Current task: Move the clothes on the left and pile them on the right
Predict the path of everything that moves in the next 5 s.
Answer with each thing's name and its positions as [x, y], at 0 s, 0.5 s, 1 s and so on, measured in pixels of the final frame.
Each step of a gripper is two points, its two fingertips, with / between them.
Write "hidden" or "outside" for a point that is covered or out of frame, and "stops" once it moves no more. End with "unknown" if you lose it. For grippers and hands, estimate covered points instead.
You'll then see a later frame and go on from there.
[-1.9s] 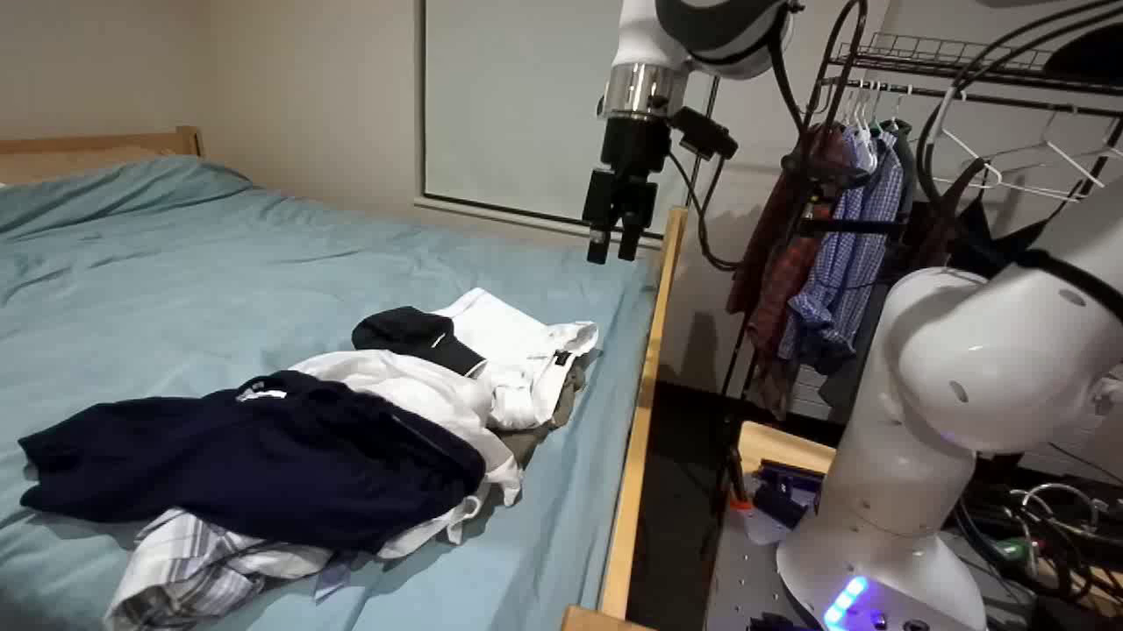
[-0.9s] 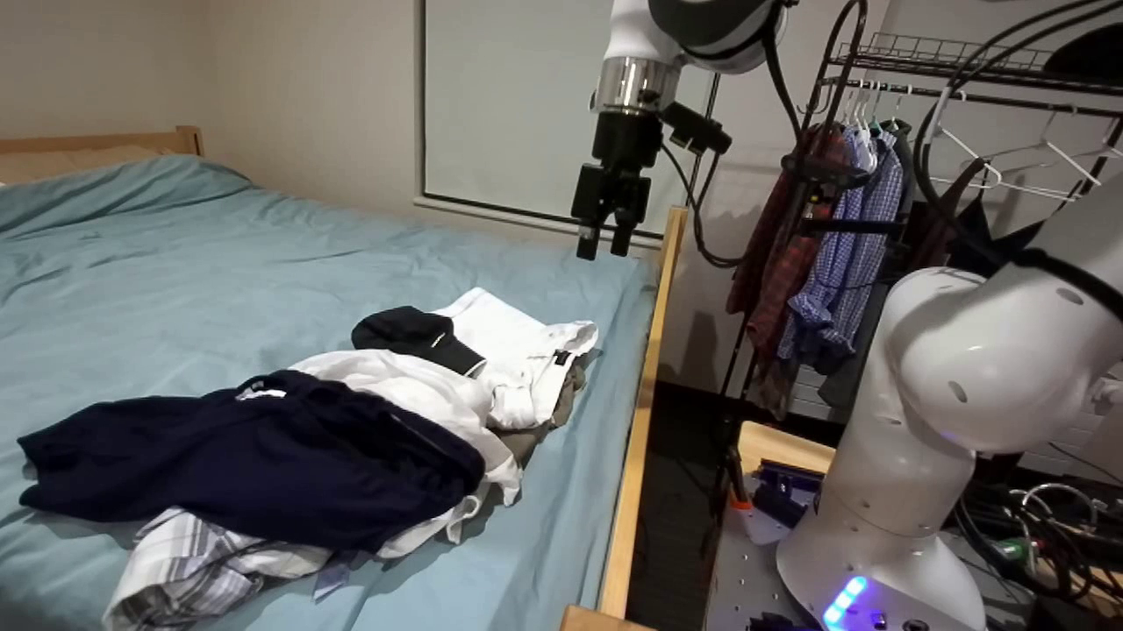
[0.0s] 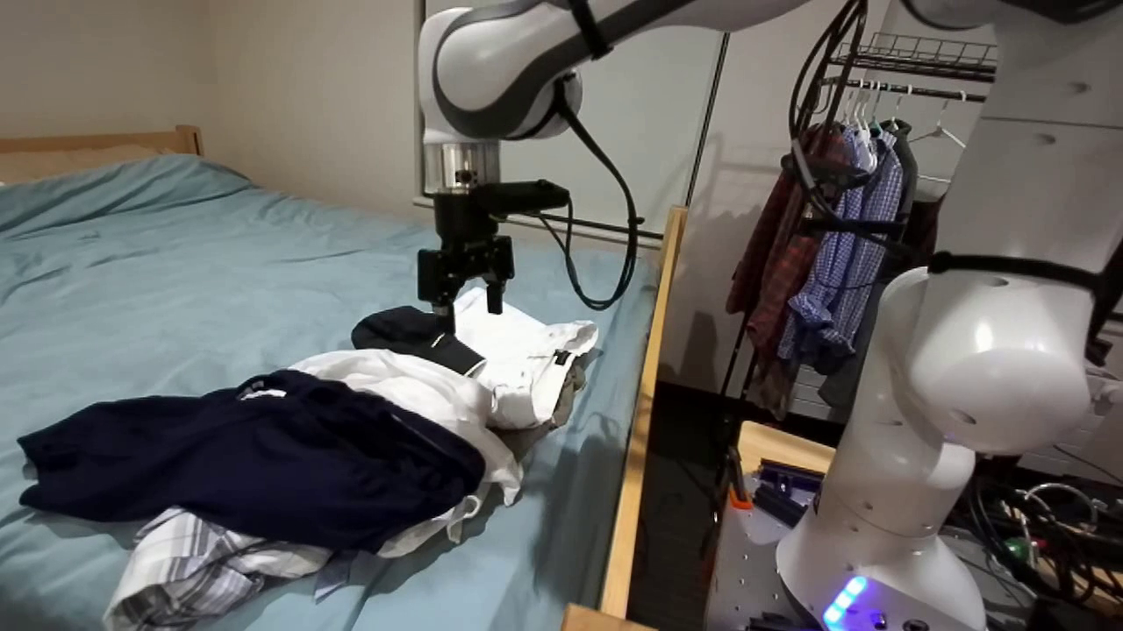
gripper: [496, 313]/[452, 332] [480, 326]/[435, 347] [413, 367]/[359, 408] [362, 399]/[309, 447] [343, 412]/[306, 465] [338, 418]/[320, 454] [334, 429]/[330, 437] [349, 400]/[346, 405] [422, 329]/[419, 332] [423, 336]/[404, 356] [358, 385]/[314, 425]

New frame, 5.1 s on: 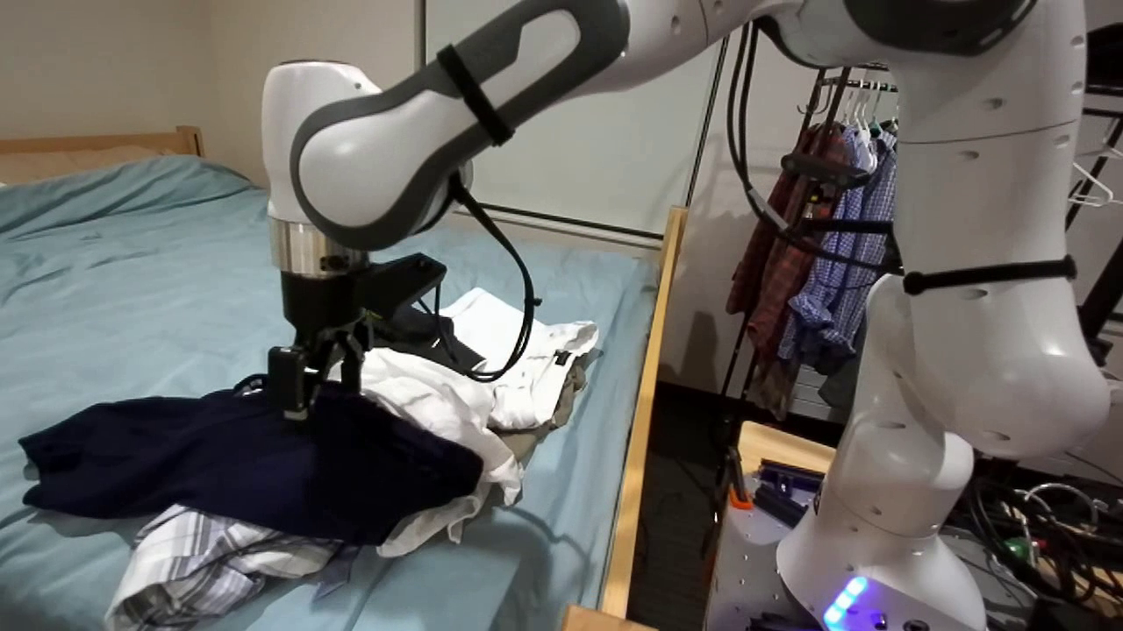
navy blue garment: [267, 456] [264, 459] [258, 463] [256, 460] [259, 454] [307, 408] [379, 354] [457, 300] [535, 247] [506, 283] [457, 339]
gripper: [351, 391]/[307, 432] [331, 428]/[285, 471] [319, 448]/[284, 484] [313, 460]/[299, 475] [314, 458]/[311, 462] [374, 364]/[371, 366] [466, 249]/[463, 250] [547, 154]/[543, 154] [550, 142]/[546, 141] [487, 196]/[483, 196] [417, 308]/[412, 308]

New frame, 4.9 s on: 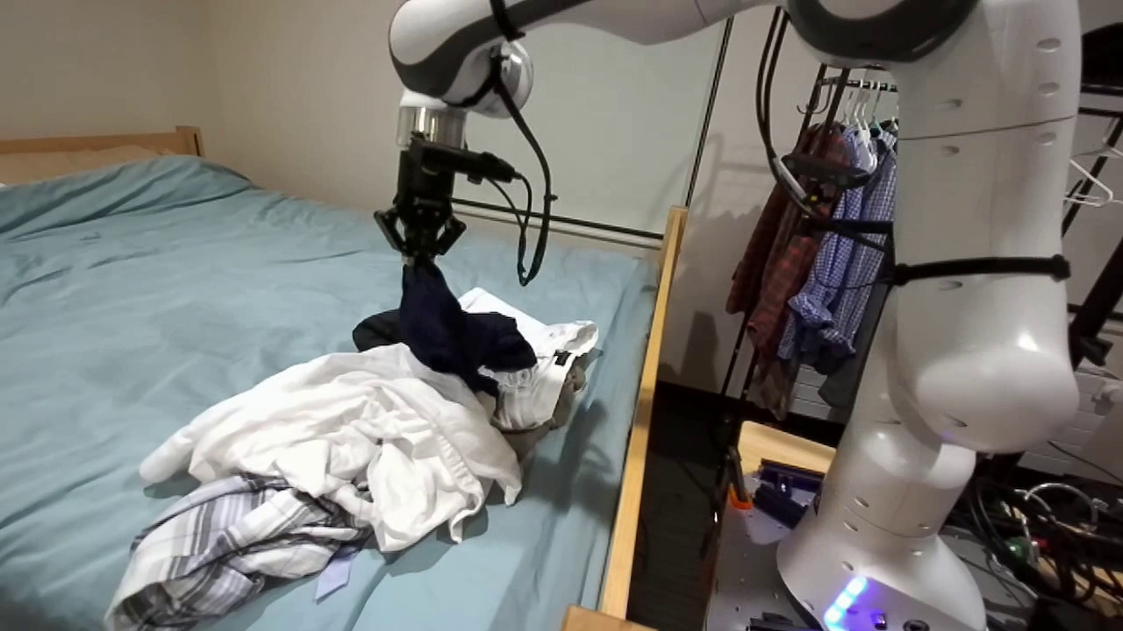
navy blue garment: [456, 335] [459, 348] [472, 332] [477, 323] [471, 342] stops
gripper: [420, 282]/[415, 282] [444, 335]/[439, 334] [493, 294]/[489, 293] [490, 262]/[479, 258] [483, 264]/[448, 253] [470, 283]/[416, 277] [455, 342]/[401, 369] [423, 383]/[371, 417] [411, 408]/[364, 444] [398, 421]/[372, 445] [386, 429]/[381, 433]

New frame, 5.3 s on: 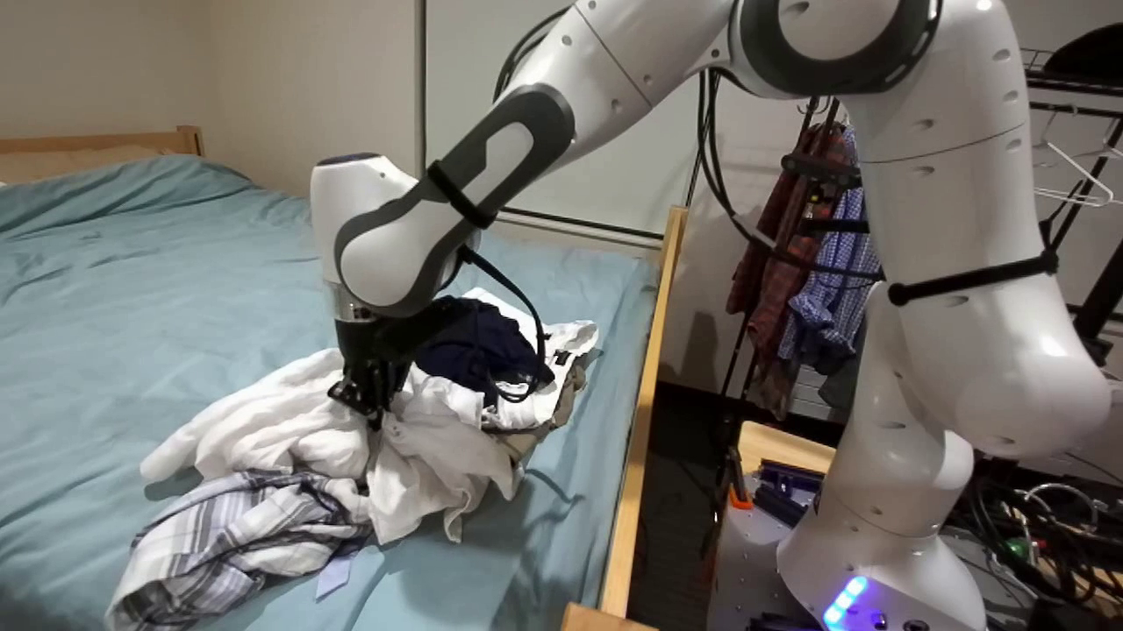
white shirt: [351, 436] [330, 387] [312, 242] [322, 180] [342, 203] [400, 202] [458, 200] [482, 230] [501, 261] [509, 275] [523, 301]
gripper: [383, 424]/[379, 427] [357, 322]/[352, 324] [336, 149]/[330, 149] [350, 80]/[344, 78] [376, 103]/[370, 101] [475, 119]/[470, 117] [483, 127]/[478, 125] [511, 164]/[507, 163] [519, 212]/[515, 212] [535, 214]/[528, 212] [536, 174]/[512, 163]

